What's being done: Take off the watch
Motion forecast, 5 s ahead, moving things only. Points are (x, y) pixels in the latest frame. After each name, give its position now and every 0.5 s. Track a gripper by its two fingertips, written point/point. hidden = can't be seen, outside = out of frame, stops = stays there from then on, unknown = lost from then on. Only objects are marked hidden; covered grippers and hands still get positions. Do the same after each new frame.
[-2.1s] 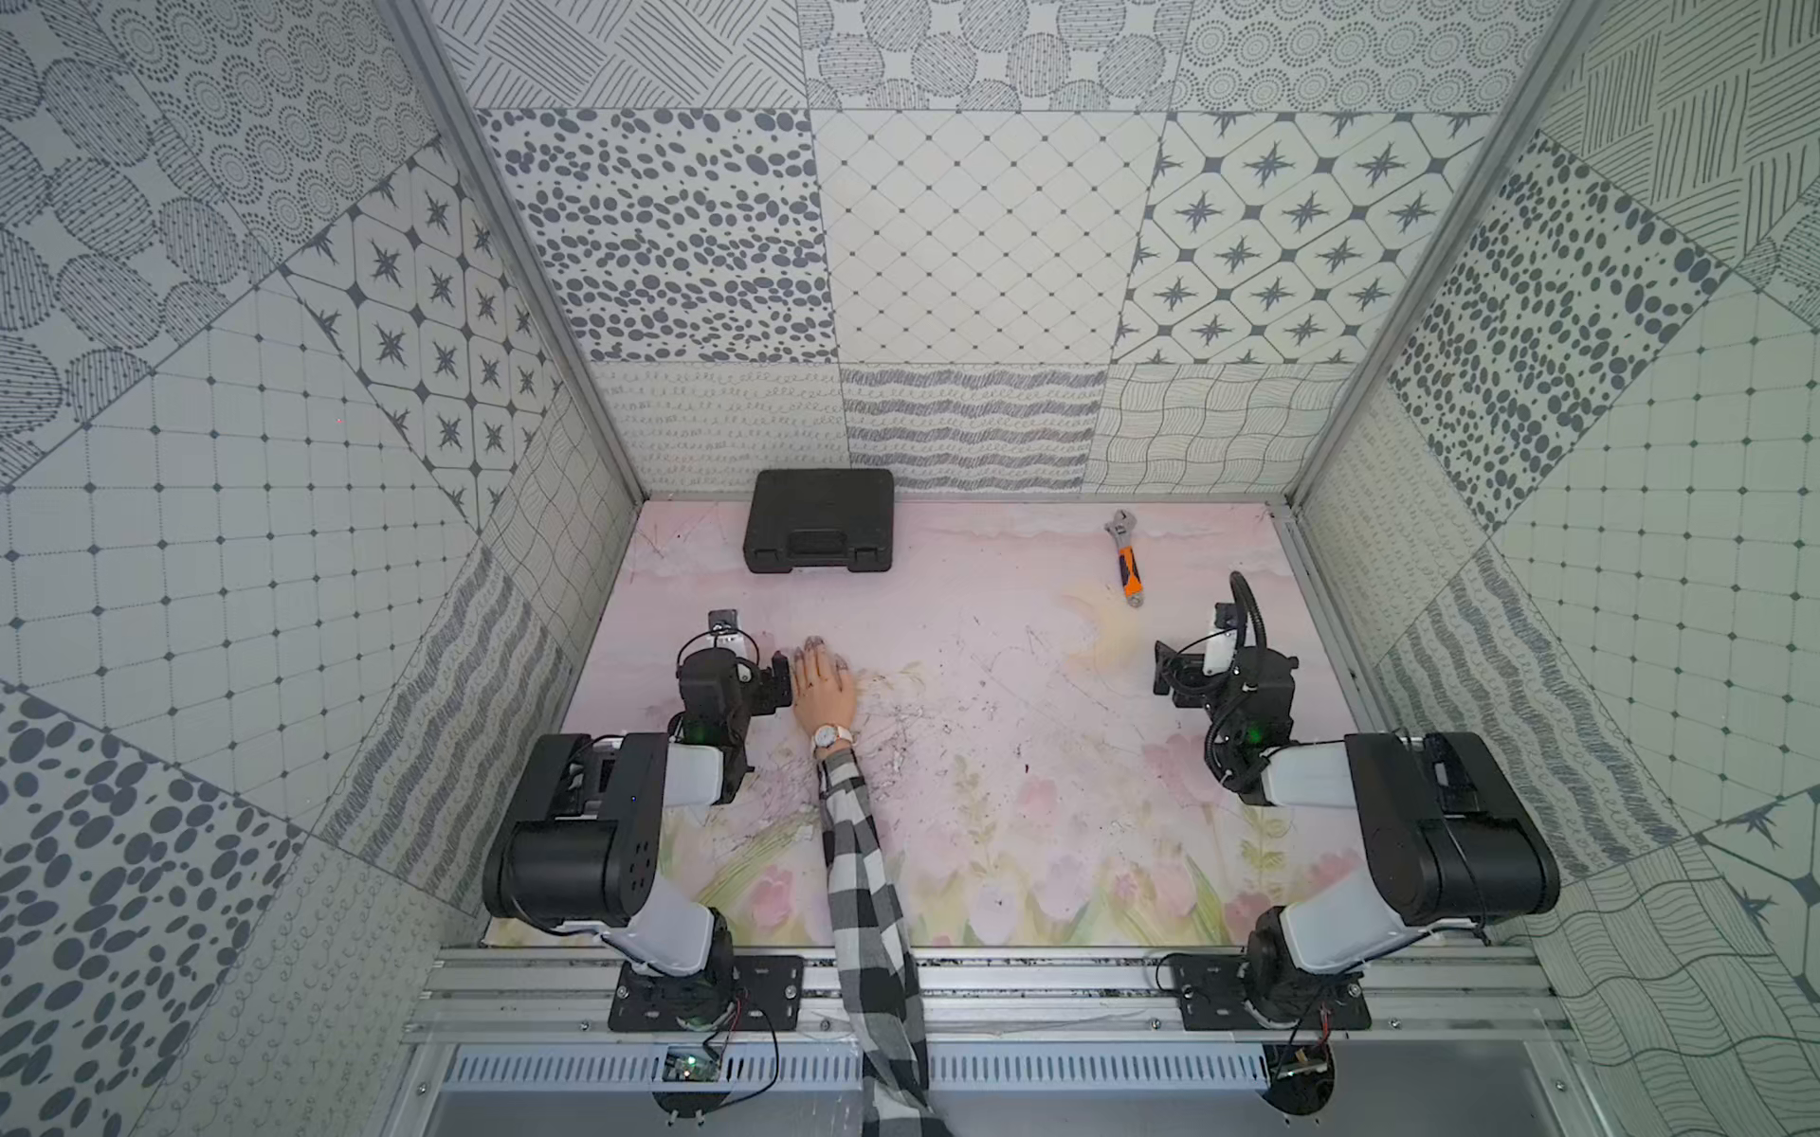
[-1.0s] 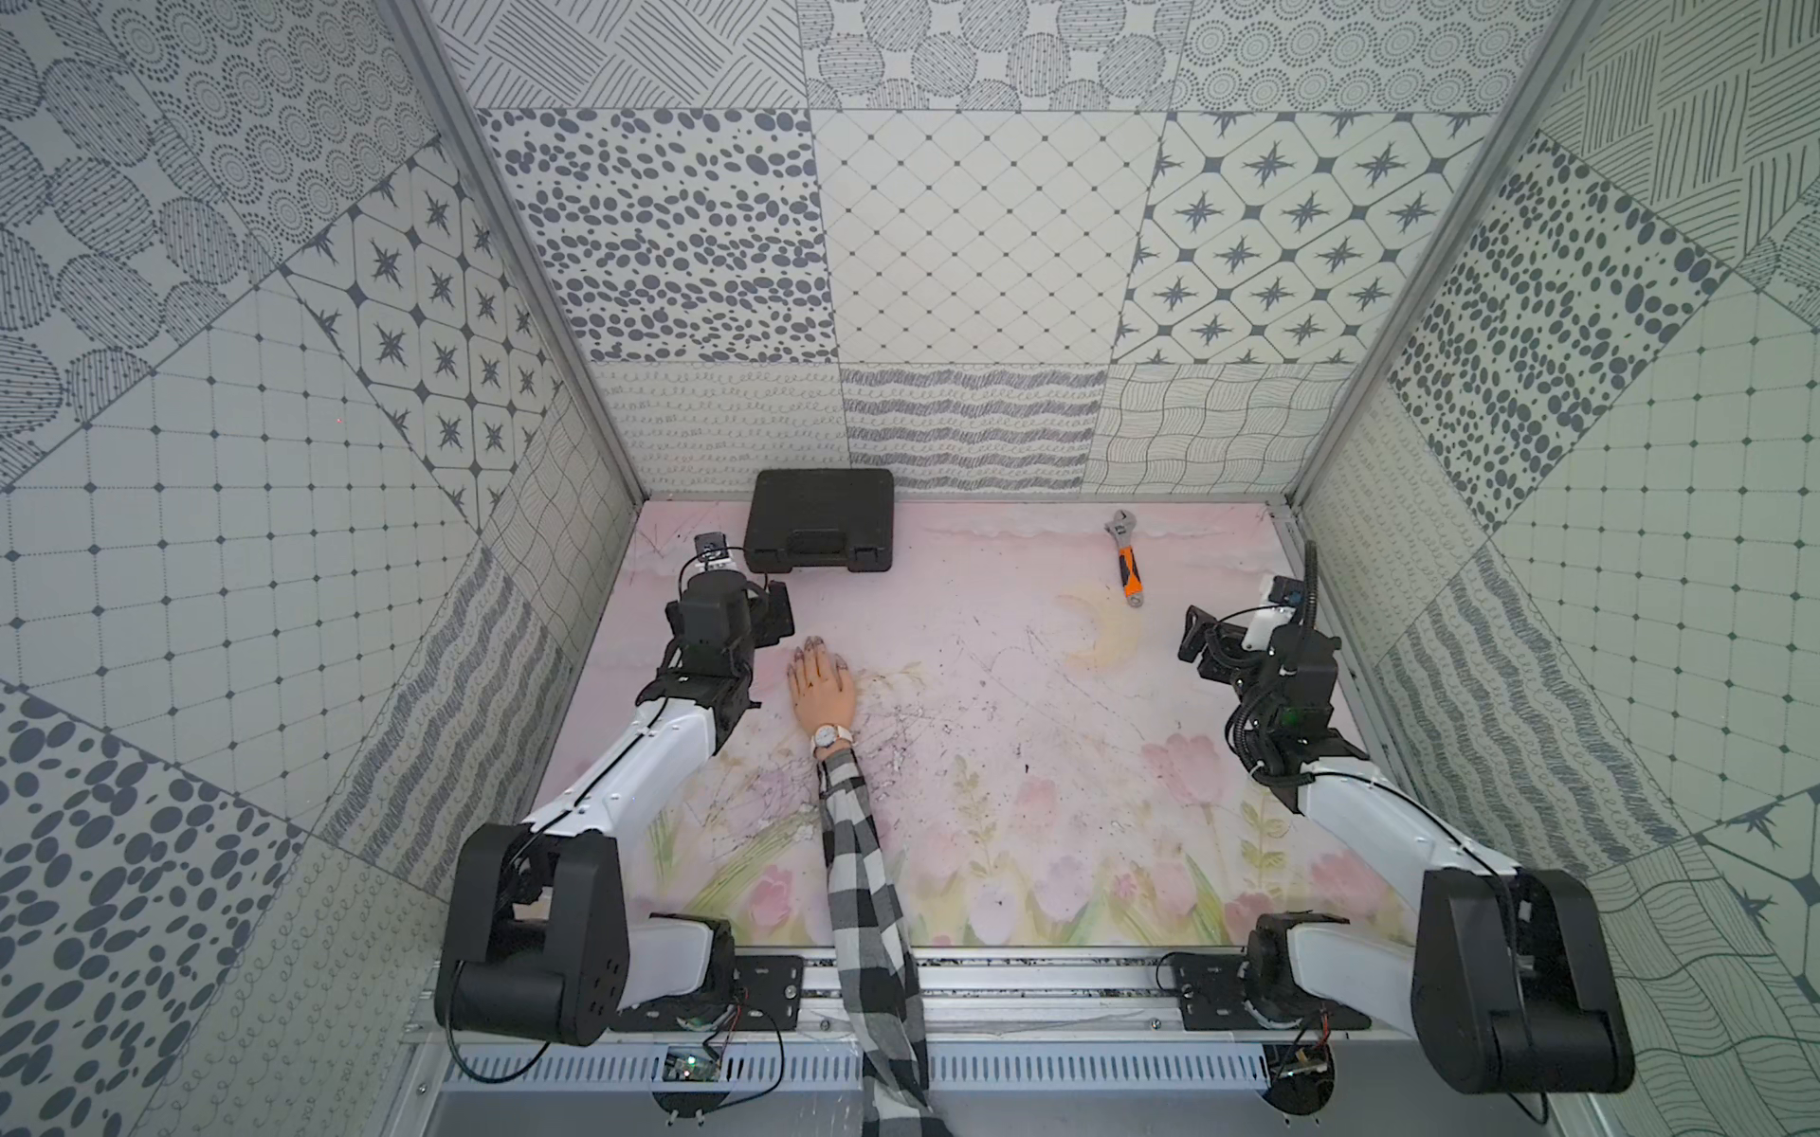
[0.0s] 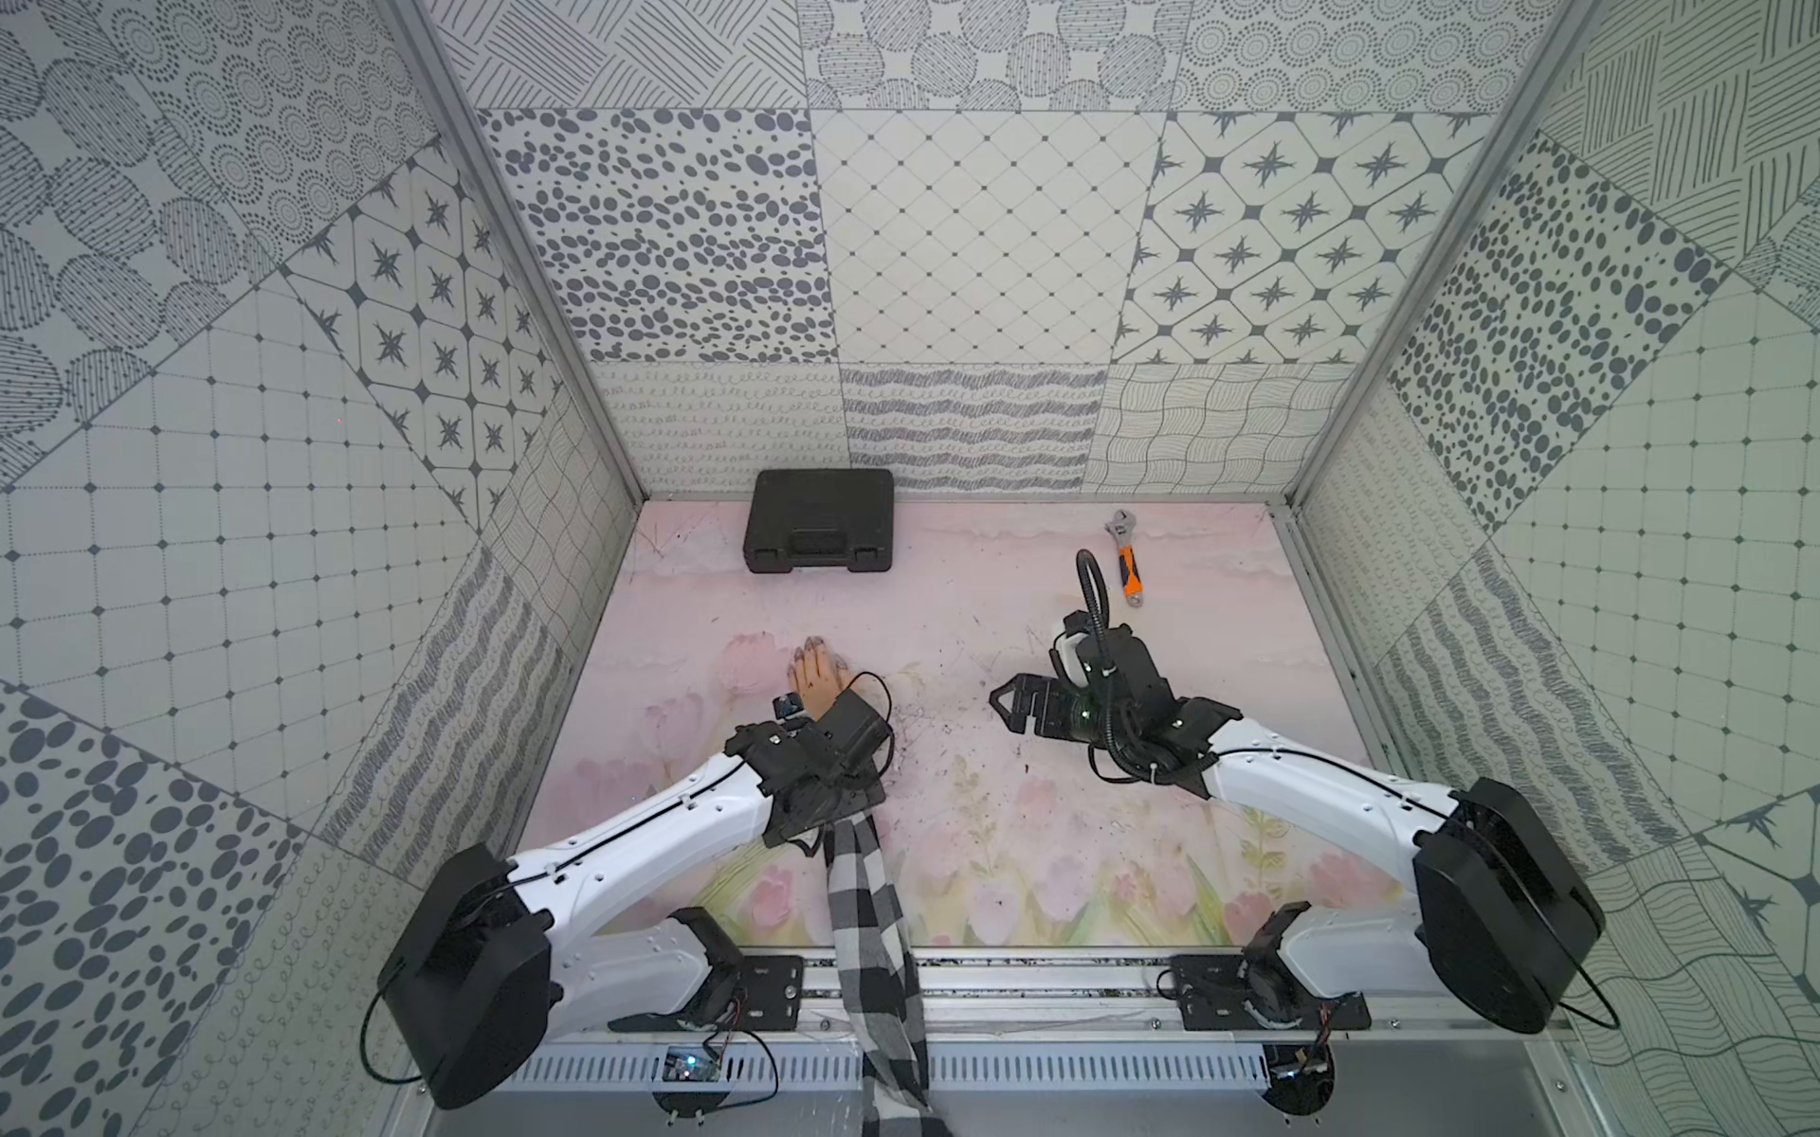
white wristwatch: hidden hidden hidden hidden hidden hidden hidden (1044, 733) (1032, 735) (987, 741) (975, 745)
mannequin arm with checkered sleeve: (859, 875) (858, 875) (856, 875) (862, 874) (903, 867) (934, 868) (951, 872) (1000, 884) (1021, 886) (990, 884) (984, 884)
robot's left gripper: (789, 812)/(861, 782) (806, 820)/(874, 793) (810, 812)/(858, 791) (830, 795)/(865, 783) (901, 778)/(937, 771) (943, 777)/(979, 773) (942, 771)/(1002, 763) (886, 741)/(954, 721) (829, 747)/(893, 715) (806, 761)/(869, 724) (802, 772)/(866, 735)
robot's right gripper: (994, 695)/(1048, 705) (983, 698)/(1035, 708) (980, 699)/(1032, 709) (971, 704)/(1020, 715) (952, 695)/(993, 714) (952, 679)/(982, 703) (978, 696)/(990, 707) (1029, 688)/(1047, 694) (1023, 694)/(1043, 692) (960, 706)/(1001, 693) (919, 725)/(968, 715)

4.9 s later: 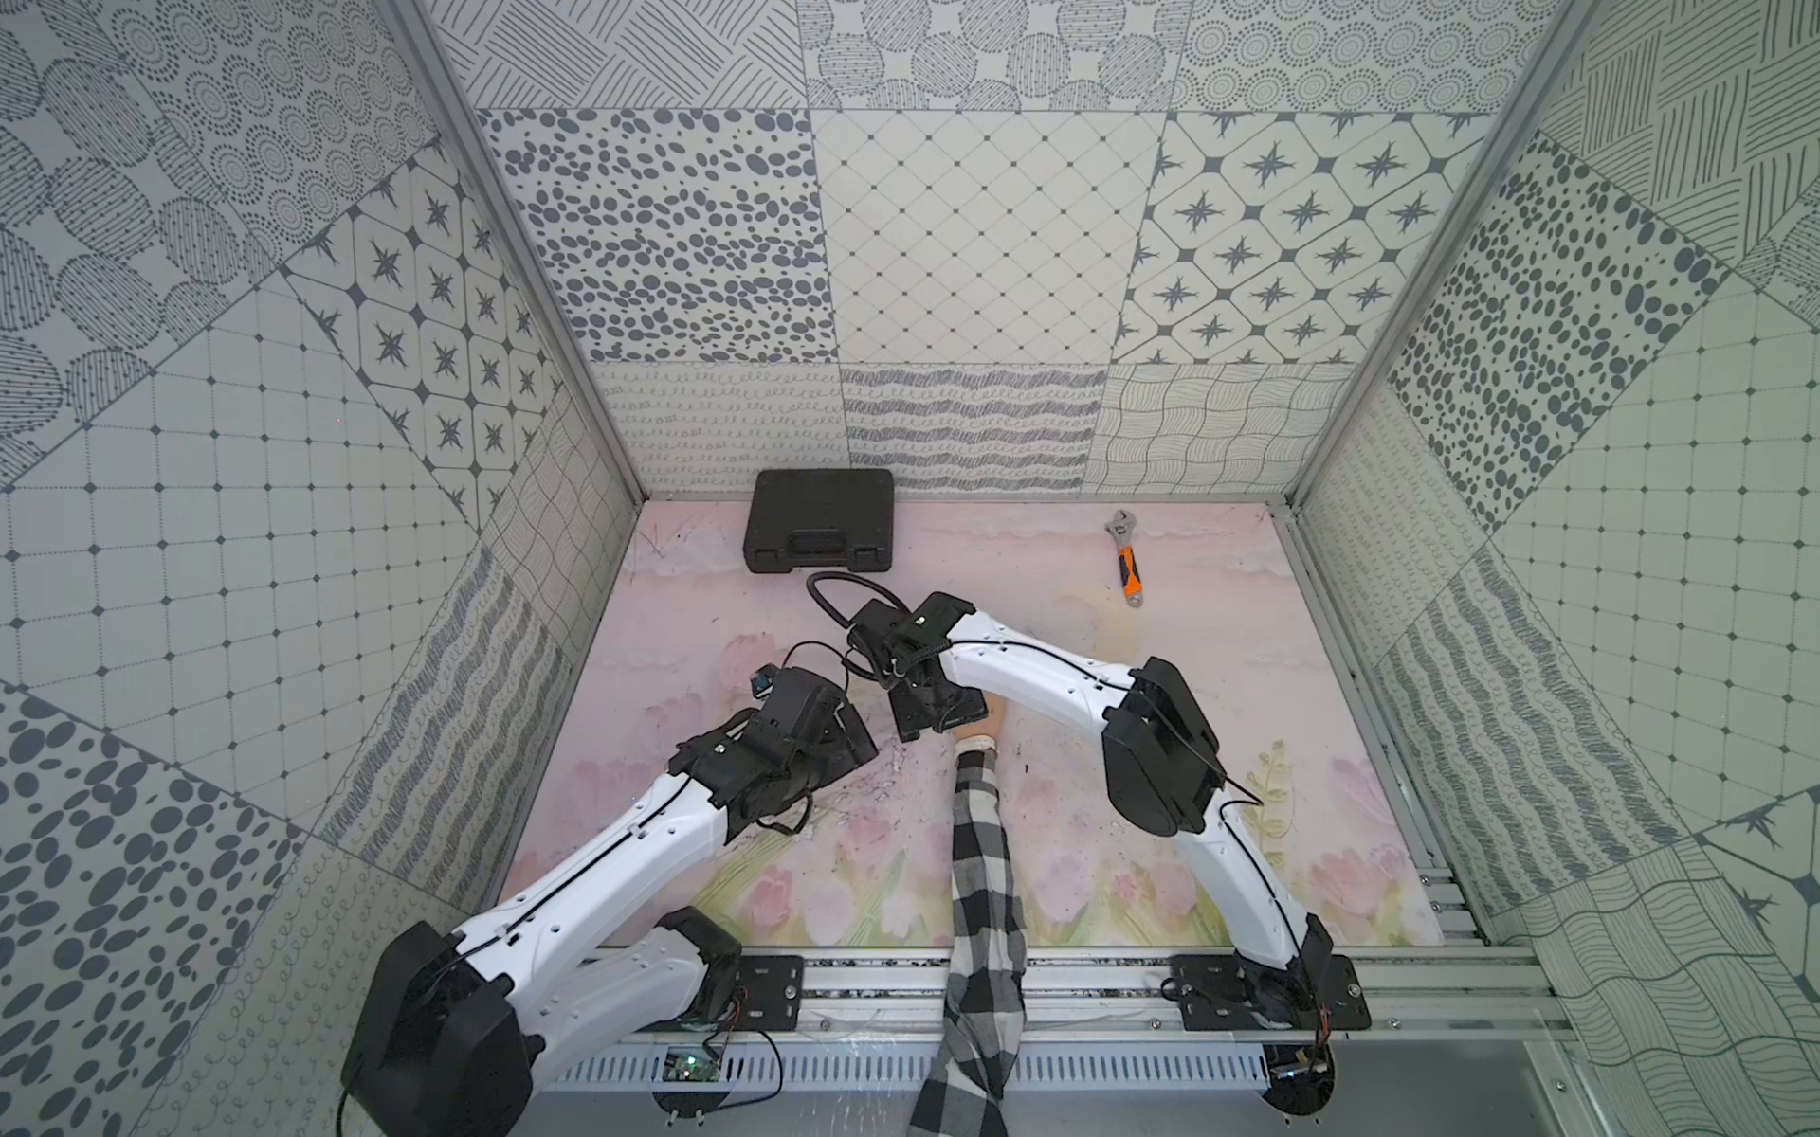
robot's left gripper: (801, 771)/(864, 733) (826, 765)/(888, 732) (866, 760)/(925, 730) (884, 759)/(941, 729) (888, 754)/(944, 724) (888, 761)/(944, 732) (901, 765)/(957, 737) (913, 761)/(965, 736) stops
robot's right gripper: (919, 728)/(966, 714) (984, 695)/(1033, 700) (983, 716)/(1031, 719) (967, 734)/(1012, 731) (963, 740)/(1005, 736) (966, 741)/(992, 740) (970, 741)/(990, 742) (973, 738)/(991, 742) (973, 736)/(989, 742) (975, 731)/(990, 742) (982, 707)/(1009, 719)

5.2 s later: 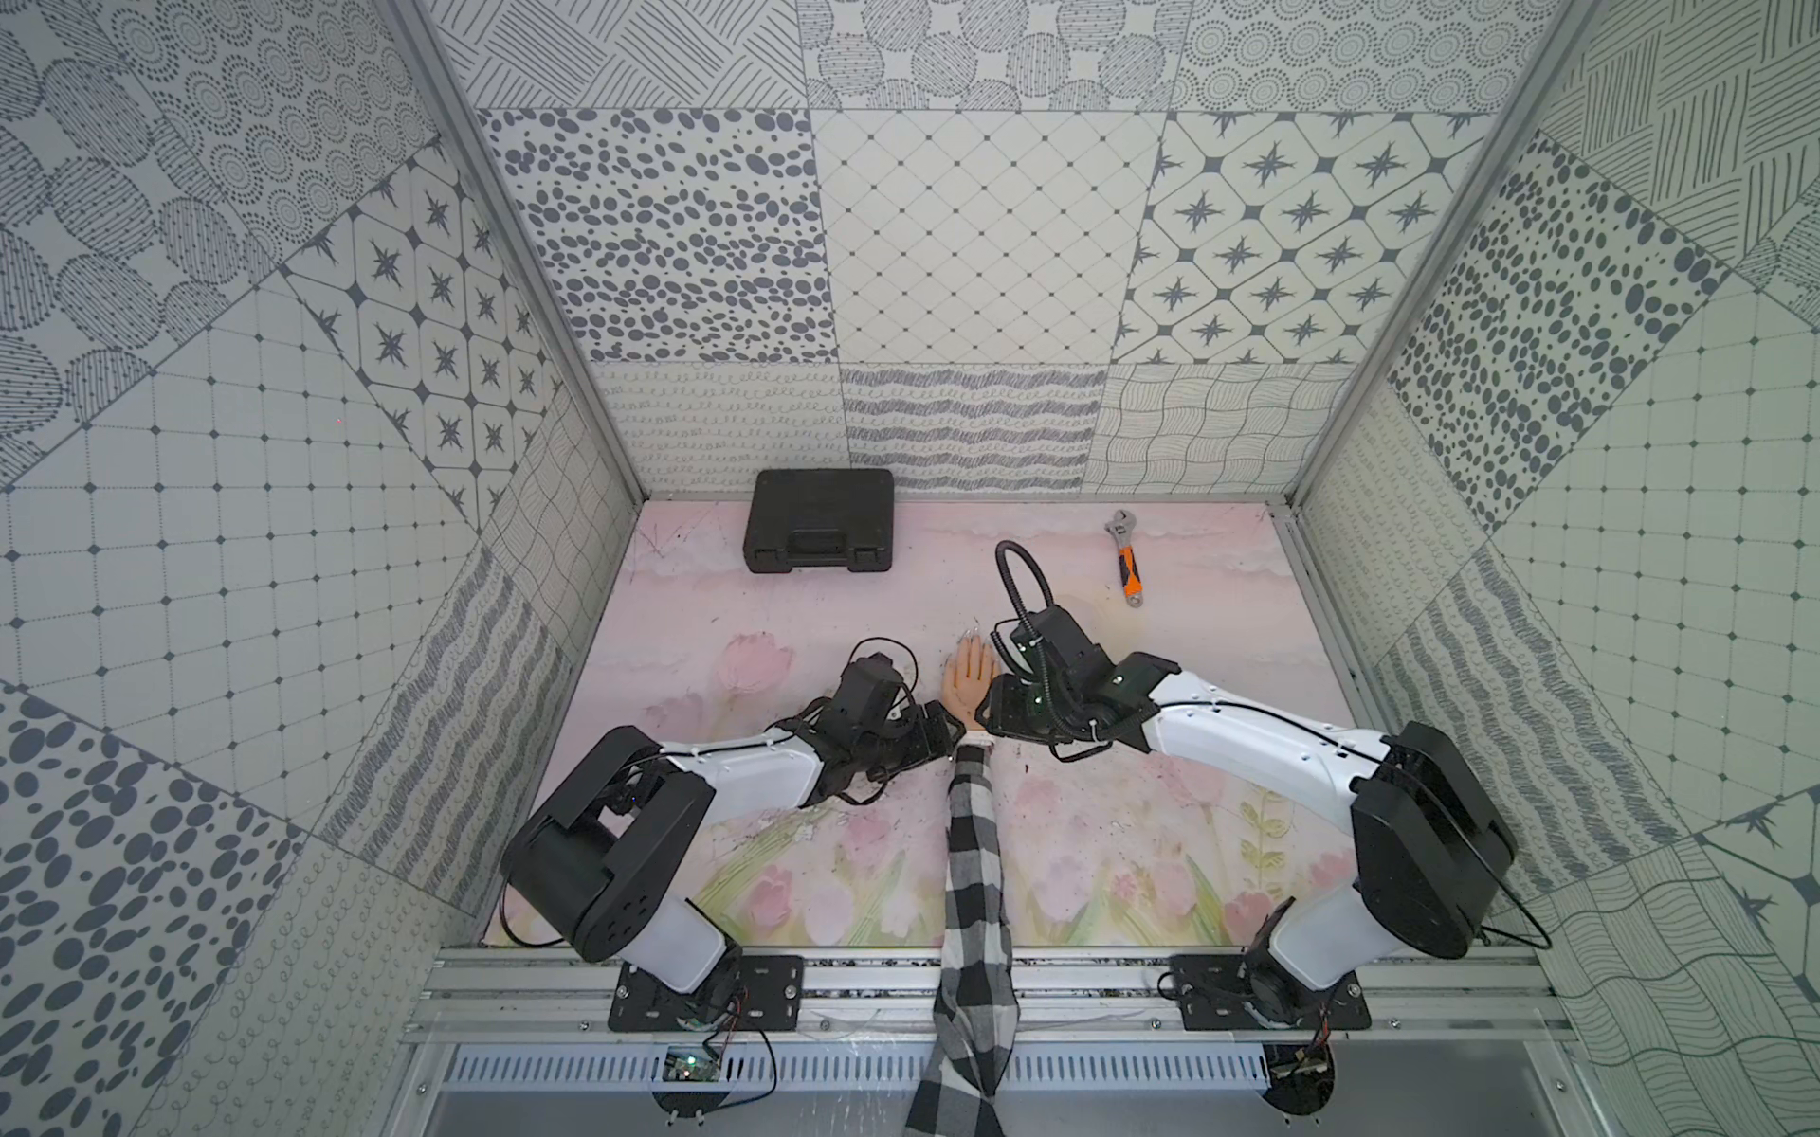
robot's left gripper: (917, 754)/(961, 734) (911, 758)/(955, 737) (912, 757)/(956, 736) (913, 755)/(957, 736) (915, 751)/(957, 732) (866, 758)/(917, 727) (843, 763)/(895, 726) (841, 765)/(894, 729) (843, 764)/(896, 729) (866, 763)/(918, 729) (895, 767)/(949, 738)
robot's right gripper: (977, 714)/(1006, 720) (971, 734)/(1004, 735) (974, 734)/(989, 735) (979, 734)/(986, 737) (977, 723)/(983, 729) (980, 688)/(1017, 704) (947, 710)/(999, 702) (966, 718)/(997, 710) (985, 721)/(987, 721) (966, 710)/(968, 710) (960, 711)/(962, 711)

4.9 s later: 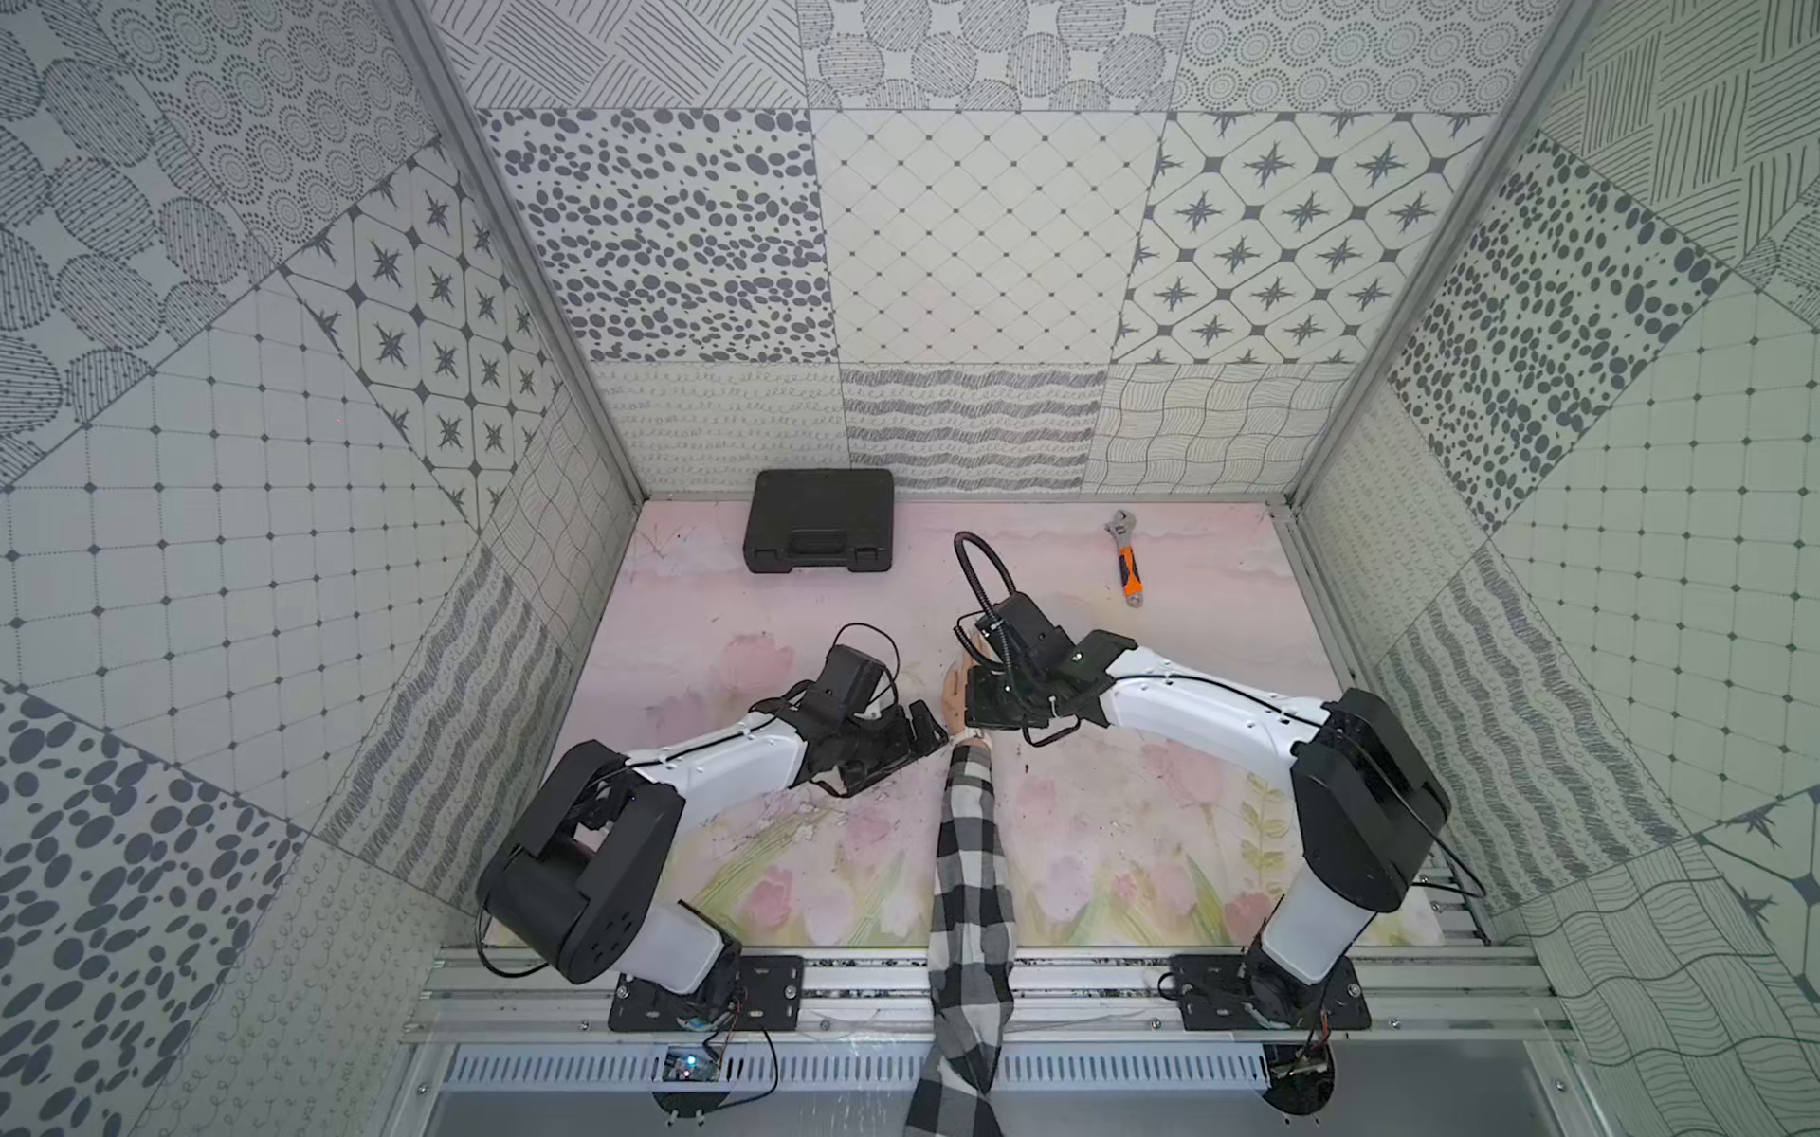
white wristwatch: (970, 736) (970, 736) (970, 736) (973, 736) (973, 736) (976, 739) (986, 745) (993, 746) (999, 743) stops
robot's left gripper: (891, 769)/(946, 739) (896, 767)/(950, 738) (895, 768)/(949, 739) (907, 761)/(961, 732) (916, 760)/(969, 731) (921, 759)/(967, 735) (933, 753)/(974, 731) (928, 749)/(977, 725) (901, 768)/(957, 743) (919, 763)/(974, 739) (949, 755)/(1003, 733)
robot's right gripper: (967, 712)/(969, 712) (951, 723)/(953, 723) (961, 714)/(962, 715) (967, 715)/(970, 716) (968, 713)/(970, 714) (976, 712)/(978, 713) (1014, 736)/(1016, 737) (1008, 732)/(1010, 733) (982, 713)/(984, 714) (984, 720)/(986, 721) (1004, 713)/(1006, 714)

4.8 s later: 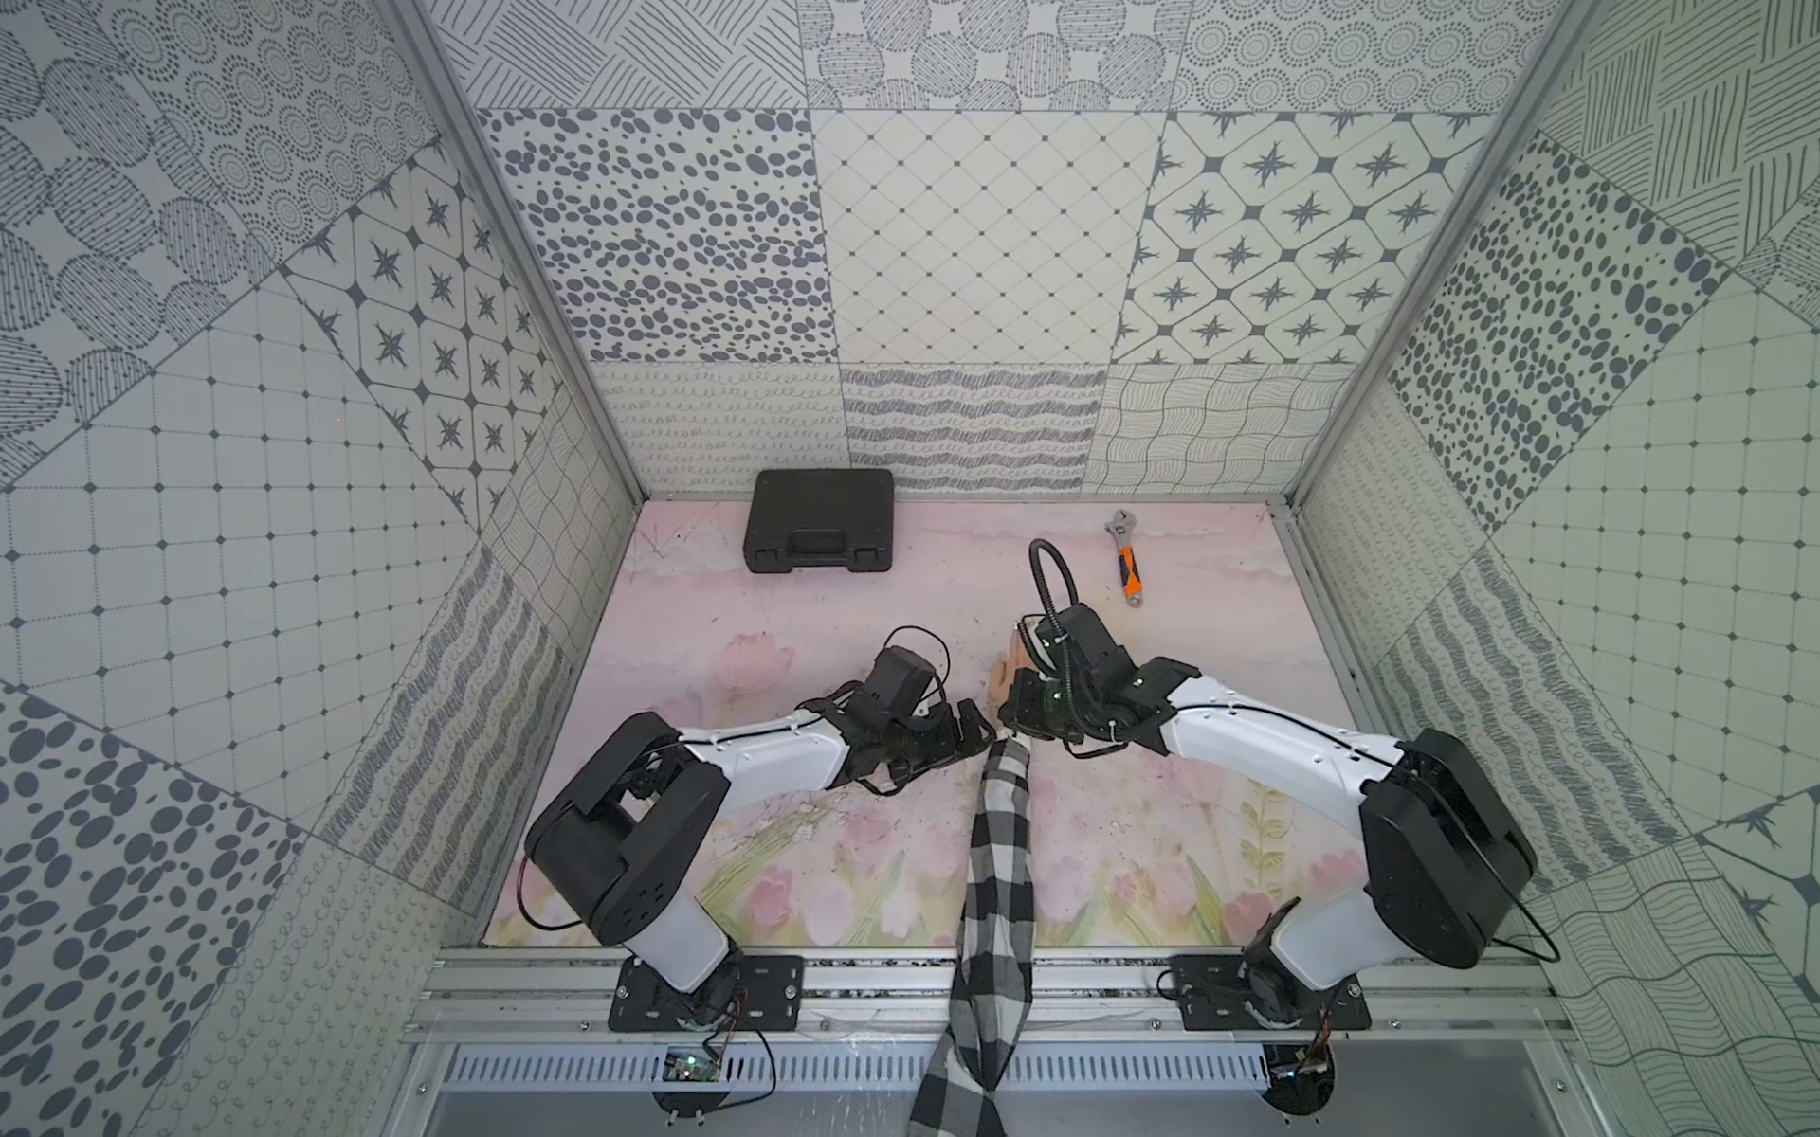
white wristwatch: (1010, 736) (1012, 736) (1017, 736) (1025, 739) stops
mannequin arm with checkered sleeve: (998, 884) (1000, 884) (1005, 884) (1012, 886) (1035, 890) (1021, 890) (1018, 890) (1018, 890) (1015, 886) (1013, 884) (1060, 884)
robot's left gripper: (940, 759)/(994, 736) (955, 753)/(1008, 731) (972, 752)/(1020, 734) (993, 753)/(1033, 741) (1006, 752)/(1044, 741) (1008, 751)/(1046, 740) (1008, 750)/(1045, 739) (1007, 750)/(1044, 740) (980, 750)/(1032, 734) (932, 783)/(982, 770) (977, 787)/(1024, 781)
robot's right gripper: (998, 714)/(1000, 715) (1006, 713)/(1008, 714) (1012, 715)/(1014, 715) (1037, 721)/(1039, 722) (1084, 771)/(1085, 772) (1063, 755)/(1086, 765) (1055, 745)/(1088, 765) (1063, 750)/(1084, 763) (1063, 739)/(1065, 741) (1045, 725)/(1046, 726) (1033, 724)/(1035, 724)

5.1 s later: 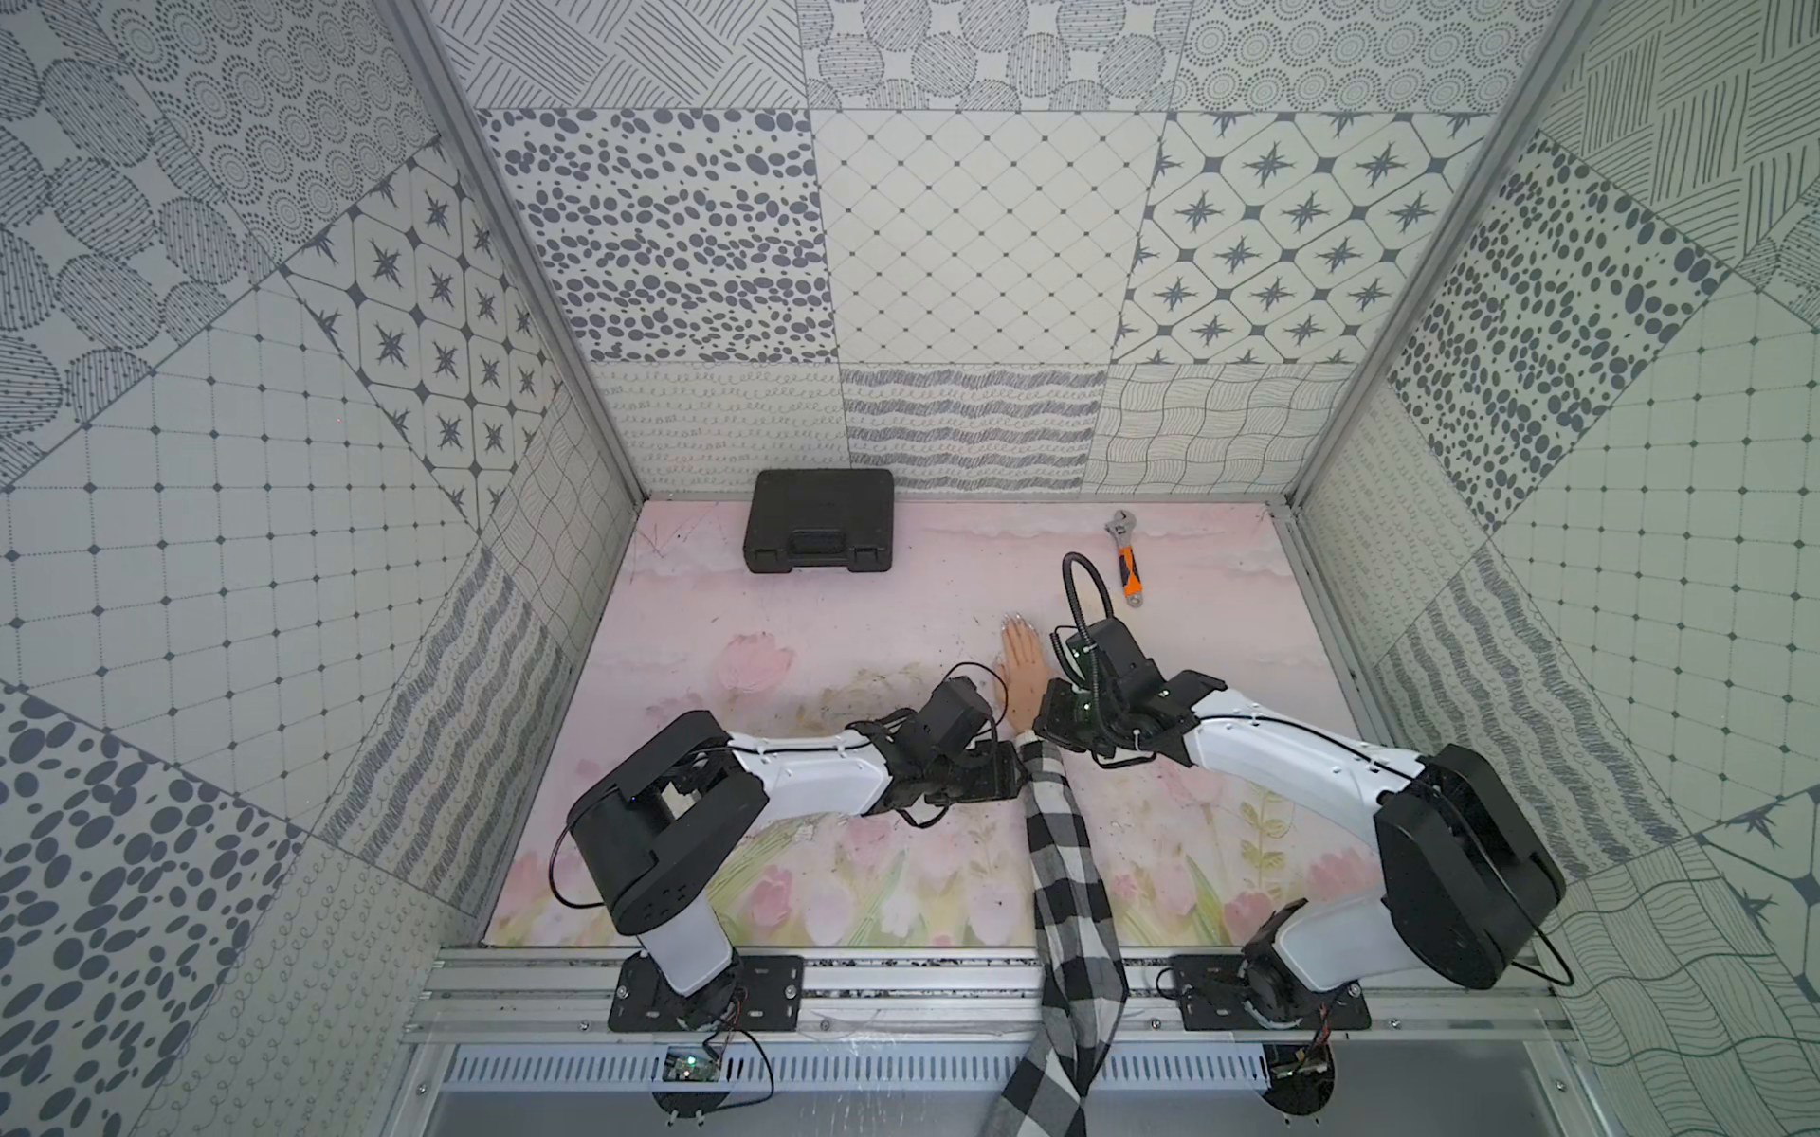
robot's left gripper: (981, 788)/(1027, 782) (978, 786)/(1027, 781) (957, 761)/(1007, 750) (969, 757)/(1017, 745) (983, 749)/(1028, 735) (990, 750)/(1034, 735) (1005, 743)/(1041, 731) (1016, 742)/(1049, 731) (1024, 740)/(1057, 730) (1015, 738)/(1053, 726) (979, 743)/(1031, 729)
robot's right gripper: (1031, 725)/(1033, 726) (1025, 730)/(1027, 731) (1023, 726)/(1025, 727) (1031, 725)/(1033, 726) (1034, 725)/(1036, 726) (1036, 724)/(1037, 725) (1044, 722)/(1045, 722) (1070, 724)/(1072, 725) stops

